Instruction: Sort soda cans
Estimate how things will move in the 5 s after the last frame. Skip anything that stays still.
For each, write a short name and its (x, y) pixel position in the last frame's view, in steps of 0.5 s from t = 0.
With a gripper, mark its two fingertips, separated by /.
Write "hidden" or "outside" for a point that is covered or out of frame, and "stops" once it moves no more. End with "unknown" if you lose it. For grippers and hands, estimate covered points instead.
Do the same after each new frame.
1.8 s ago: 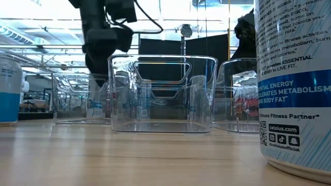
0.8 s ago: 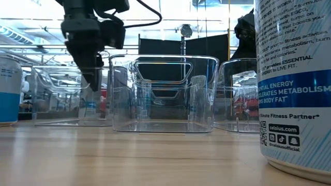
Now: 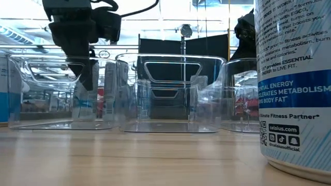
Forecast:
clear rectangular plastic bin: (64, 93) (58, 91) (54, 90) (54, 90) (54, 90) (54, 90) (54, 90) (54, 90) (55, 90) (57, 90) (58, 90)
short white and blue can: (5, 90) (5, 90) (5, 90) (5, 90) (5, 90) (5, 90) (4, 90) (2, 90) (2, 88) (3, 55) (65, 11)
robot's left gripper: (91, 90)/(88, 78) (79, 89)/(72, 75) (81, 72)/(78, 64) (48, 59)/(55, 66) (36, 54)/(57, 52) (34, 57)/(54, 57) (10, 80)/(29, 79) outside/(4, 90) outside outside (53, 15)/outside

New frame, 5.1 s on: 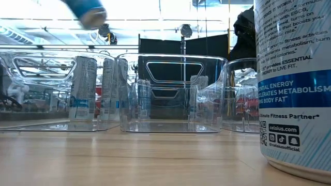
short white and blue can: (80, 2) (154, 32) (164, 70) (176, 80) (177, 96) (178, 98) stops
robot's left gripper: (75, 9)/outside (148, 39)/(156, 26) (156, 71)/(165, 64) (170, 80)/(178, 76) (169, 96)/(178, 95) (167, 93)/(175, 92) (157, 58)/(163, 51) (106, 47)/(111, 40) (89, 29)/(88, 14) (93, 46)/(85, 34) (91, 50)/(79, 37)
robot's right gripper: (221, 73)/(223, 77) (218, 69)/(220, 73) (219, 70)/(221, 75) (218, 70)/(220, 74) (218, 70)/(220, 74) (218, 70)/(220, 74) (219, 70)/(220, 74) (222, 73)/(224, 77) (218, 68)/(220, 73) (211, 53)/(213, 59) (198, 19)/(199, 26)

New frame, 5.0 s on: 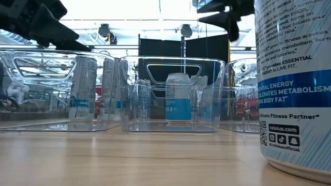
robot's right gripper: (198, 19)/(199, 26) (165, 28)/(169, 32) (153, 27)/(156, 29) (152, 25)/(157, 29) (137, 47)/(150, 55) (133, 47)/(148, 54) (137, 57)/(152, 67) (135, 68)/(151, 74) (136, 84)/(152, 87) (138, 92)/(154, 94) (141, 92)/(151, 94)

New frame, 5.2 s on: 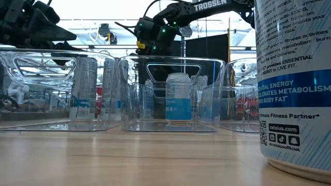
slim white and blue Celsius can: (146, 99) (163, 57) (204, 24) (236, 47) (249, 84) (244, 97) (242, 97) stops
robot's right gripper: (141, 91)/(151, 92) (157, 47)/(166, 52) (199, 17)/(208, 21) (232, 36)/(242, 43) (240, 75)/(250, 78) (235, 90)/(246, 92) (234, 90)/(246, 93) (232, 87)/(244, 92) (230, 72)/(242, 77) (210, 38)/(220, 44) (208, 39)/(222, 47)

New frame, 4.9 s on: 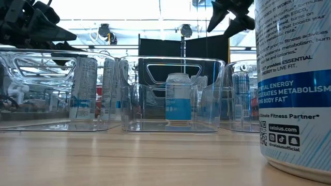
slim white and blue Celsius can: (199, 98) (199, 98) (199, 98) (198, 98) (198, 98) (181, 96) (161, 93) (141, 89) (141, 95) stops
robot's right gripper: (208, 39)/(221, 46) (206, 38)/(221, 48) (195, 68)/(212, 73) (191, 82)/(208, 85) (191, 88)/(202, 89) (177, 76)/(187, 80) (159, 63)/(169, 67) (136, 75)/(147, 78) (135, 82)/(146, 85) (135, 81)/(146, 84) (135, 76)/(150, 80)

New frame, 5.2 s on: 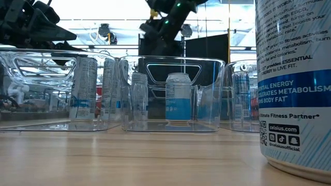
short white and blue can: (207, 103) (207, 103) (207, 103) (207, 103) (207, 103) (208, 103) (208, 91) (190, 47) (169, 41) (159, 62) (153, 88)
robot's right gripper: (143, 64)/(157, 69) (201, 82)/(211, 74) (213, 85)/(227, 86) (197, 88)/(211, 91) (198, 95)/(213, 97) (201, 109)/(215, 110) (202, 96)/(214, 97) (185, 45)/(195, 55) (164, 38)/(171, 49) (149, 64)/(155, 71) (147, 89)/(153, 93)

